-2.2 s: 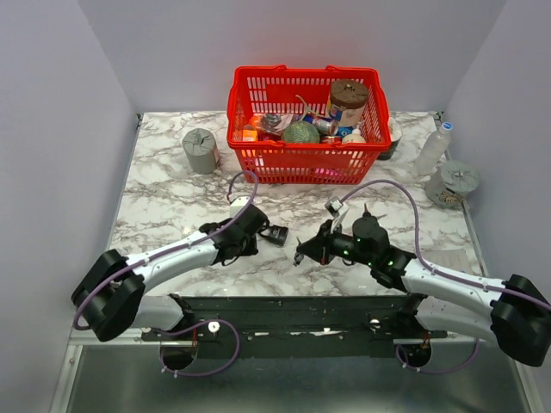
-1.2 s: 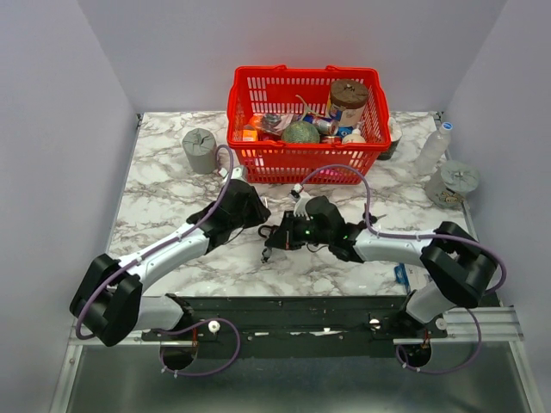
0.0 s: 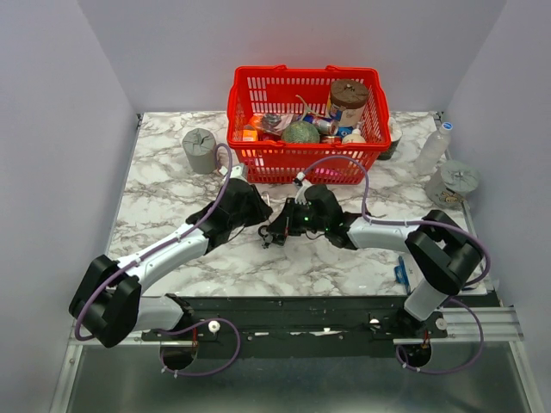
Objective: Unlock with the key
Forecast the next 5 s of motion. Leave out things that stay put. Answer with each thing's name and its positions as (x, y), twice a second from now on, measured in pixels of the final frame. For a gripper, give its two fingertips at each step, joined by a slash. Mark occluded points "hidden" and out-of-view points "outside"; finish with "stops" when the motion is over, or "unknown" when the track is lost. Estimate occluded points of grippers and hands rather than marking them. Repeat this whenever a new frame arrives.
small brass padlock: (267, 208) (267, 208) (267, 208) (268, 208) (268, 208) (268, 208) (268, 206) (269, 203) (271, 199) (273, 194) (281, 186)
small silver keys: (267, 239) (267, 239) (267, 239) (267, 238) (267, 238) (267, 238) (266, 235) (267, 230) (270, 224) (273, 218) (279, 212)
robot's left gripper: (264, 211)/(271, 209) (265, 212)/(272, 210) (266, 212)/(272, 210) (266, 212)/(272, 210) (265, 212)/(272, 210) (266, 212)/(273, 210) (264, 210)/(272, 208) (266, 210)/(273, 209) (271, 208)/(278, 206) (274, 204)/(281, 202) (284, 190)/(290, 190)
robot's right gripper: (268, 229)/(268, 229) (268, 229)/(268, 229) (268, 228)/(268, 228) (268, 227)/(268, 227) (268, 227)/(268, 227) (268, 227)/(268, 227) (267, 224)/(267, 224) (268, 220)/(268, 220) (272, 216)/(272, 216) (275, 210)/(275, 210) (284, 197)/(284, 197)

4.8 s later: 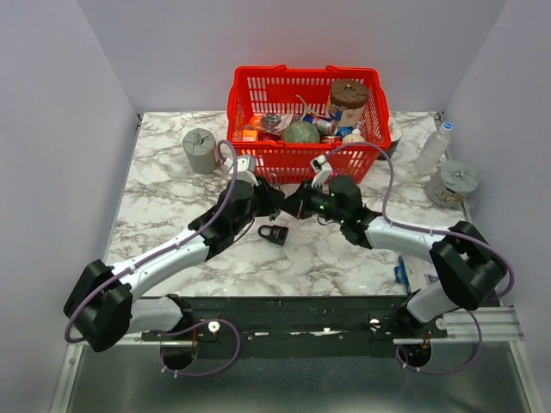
small brass padlock: (275, 190) (287, 181) (288, 184) (279, 191) hidden hidden hidden hidden (212, 216) stops
small silver keys: (275, 214) (285, 209) (290, 212) (286, 212) (259, 216) (217, 227) (197, 234) (203, 234) (208, 234) (210, 232) (211, 231)
robot's left gripper: (277, 196)/(284, 195) (290, 188)/(296, 189) (292, 191)/(298, 193) (283, 198)/(290, 199) (267, 200)/(274, 201) (218, 212)/(227, 212) (196, 219)/(205, 219) (203, 219)/(211, 220) (209, 219)/(216, 220) (210, 215)/(217, 216) (204, 212)/(223, 213)
robot's right gripper: (278, 202)/(278, 202) (289, 196)/(289, 196) (292, 201)/(292, 201) (296, 203)/(303, 196) (305, 203)/(315, 194) (311, 202)/(323, 192) (312, 207)/(325, 197) (312, 208)/(324, 197) (310, 210)/(322, 200) stops

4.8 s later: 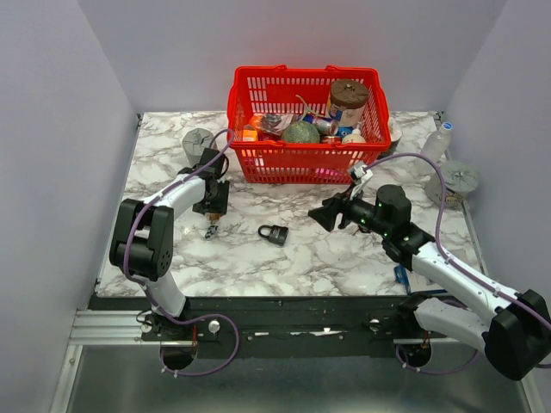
black-headed keys: (366, 224) (366, 224) (366, 224) (366, 224) (366, 224) (366, 224) (366, 224) (365, 225) (361, 230) (355, 236) (351, 239)
robot's left gripper: (206, 212)/(221, 214) (195, 194)/(222, 196) (186, 172)/(217, 173) (184, 172)/(215, 171) (182, 173)/(213, 172) (186, 174)/(216, 173) (188, 174)/(218, 174) (189, 175)/(219, 175) (191, 176)/(221, 176) stops
robot's right gripper: (310, 212)/(322, 202) (312, 212)/(326, 203) (320, 213)/(335, 208) (353, 197)/(369, 200) (363, 208)/(373, 210) (364, 211)/(374, 213) (362, 213)/(373, 215) (361, 213)/(371, 215) (358, 217)/(366, 218) (349, 224)/(358, 225) (346, 229)/(358, 228)

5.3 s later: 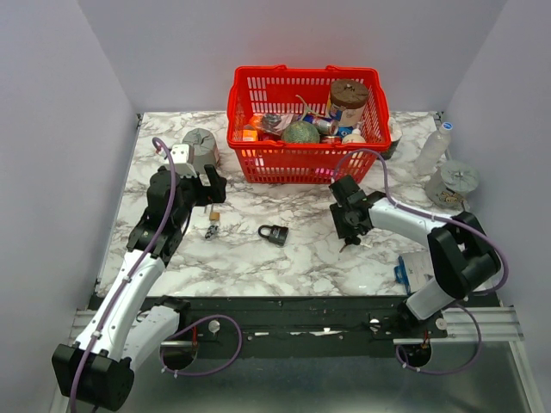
black-headed keys: (351, 239) (351, 239) (342, 238) (330, 237) (313, 233) (298, 237) (291, 246) (289, 250) hidden hidden hidden
robot's left gripper: (196, 179)/(225, 178) (197, 179)/(226, 179) (199, 180)/(228, 180) (210, 180)/(237, 183) (266, 201)/(284, 206) (283, 214)/(300, 217) (265, 199)/(287, 202) (248, 193)/(272, 194) (248, 195)/(272, 196) (247, 195)/(272, 196) (233, 184)/(258, 184)
robot's right gripper: (343, 234)/(357, 231) (343, 231)/(354, 226) (344, 231)/(349, 229) (330, 232)/(335, 230) (309, 230)/(313, 227) (300, 223)/(301, 222) (294, 233)/(305, 227) (286, 247)/(299, 239) (277, 258)/(290, 251) (272, 270)/(285, 262) (273, 257)/(281, 246)

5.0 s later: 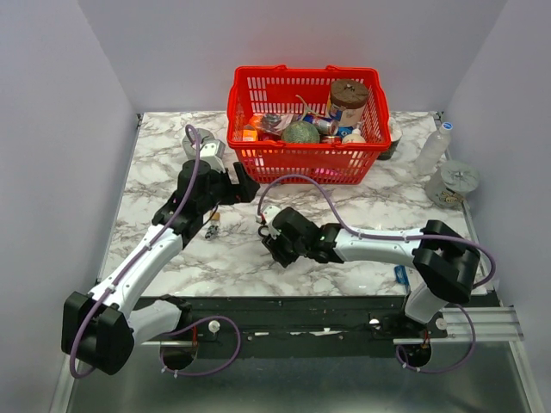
black-headed keys: hidden (275, 259) (277, 257) (281, 256) (288, 262) (294, 253) (299, 242) stops
robot's left gripper: (234, 184)/(259, 184) (233, 184)/(258, 183) (232, 184)/(257, 183) (234, 184)/(258, 184) (242, 182)/(265, 184) (263, 182)/(280, 190) (278, 194)/(291, 203) (290, 204)/(298, 213) (295, 209)/(300, 215) (299, 214)/(300, 215) (300, 216)/(300, 216)
robot's right gripper: (274, 257)/(282, 247) (269, 258)/(275, 247) (273, 254)/(280, 243) (279, 248)/(279, 248) (285, 249)/(285, 249) (294, 241)/(294, 241) (300, 233)/(300, 233) (302, 225)/(302, 225) stops

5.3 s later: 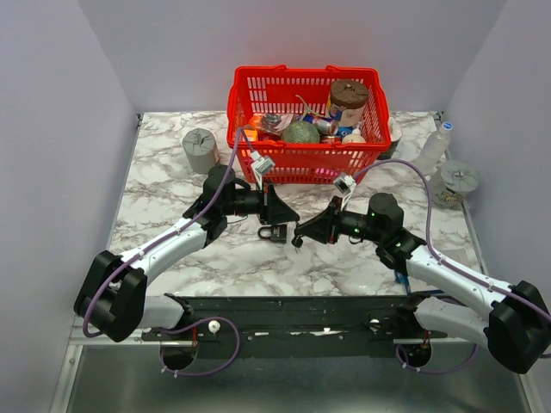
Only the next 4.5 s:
black-headed keys: (297, 238) (296, 238) (296, 238) (305, 229) (334, 210) (344, 216) stops
robot's left gripper: (300, 216)/(300, 216) (300, 215)/(300, 215) (299, 215)/(299, 215) (285, 205)/(299, 216) (254, 207)/(278, 211) (259, 240)/(282, 236) (270, 237)/(293, 232) (277, 222)/(301, 220) (270, 223)/(295, 223) (273, 226)/(299, 228)
robot's right gripper: (298, 230)/(299, 228) (296, 233)/(298, 230) (296, 232)/(296, 232) (303, 224)/(303, 224) (338, 207)/(338, 207) (350, 211)/(350, 211) (350, 215)/(350, 215) stops

